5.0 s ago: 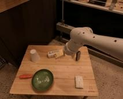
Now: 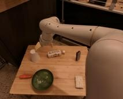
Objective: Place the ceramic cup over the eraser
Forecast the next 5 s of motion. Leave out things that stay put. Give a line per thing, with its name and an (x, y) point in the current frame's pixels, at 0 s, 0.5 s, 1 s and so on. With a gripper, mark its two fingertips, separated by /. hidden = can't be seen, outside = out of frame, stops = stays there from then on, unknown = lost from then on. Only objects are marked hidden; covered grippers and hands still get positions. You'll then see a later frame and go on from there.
robot's right gripper: (36, 51)/(49, 47) (35, 51)/(48, 47) (34, 51)/(47, 47) (34, 52)/(47, 47) (33, 52)/(46, 47) (33, 52)/(46, 48) (32, 51)/(45, 46) (32, 49)/(44, 44) (31, 49)/(43, 44) (29, 48)/(40, 44) (27, 49)/(38, 45)

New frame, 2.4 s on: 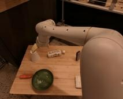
robot's right gripper: (33, 52)/(46, 48) (33, 52)/(46, 47) (31, 49)/(44, 44) (31, 49)/(43, 44) (29, 48)/(40, 44) (28, 49)/(39, 45) (26, 50)/(37, 46) (26, 52)/(37, 48) (27, 53)/(37, 48) (29, 53)/(35, 50) (32, 52)/(33, 51)

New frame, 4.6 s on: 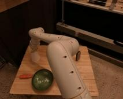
white ceramic cup: (35, 56) (35, 56) (33, 57) stops
robot's right gripper: (30, 53)/(35, 50) (31, 52)/(34, 51) (28, 54)/(36, 51) (27, 56)/(37, 51) (26, 56)/(37, 51) (26, 56)/(36, 51) (29, 55)/(33, 53) (31, 54)/(32, 54) stops

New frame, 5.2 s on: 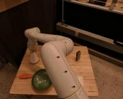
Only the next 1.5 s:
white ceramic cup: (34, 57) (34, 55) (40, 56) (45, 57)
robot's right gripper: (31, 53)/(32, 53) (31, 49)/(32, 49) (37, 51)/(38, 50) (47, 53)/(48, 53)

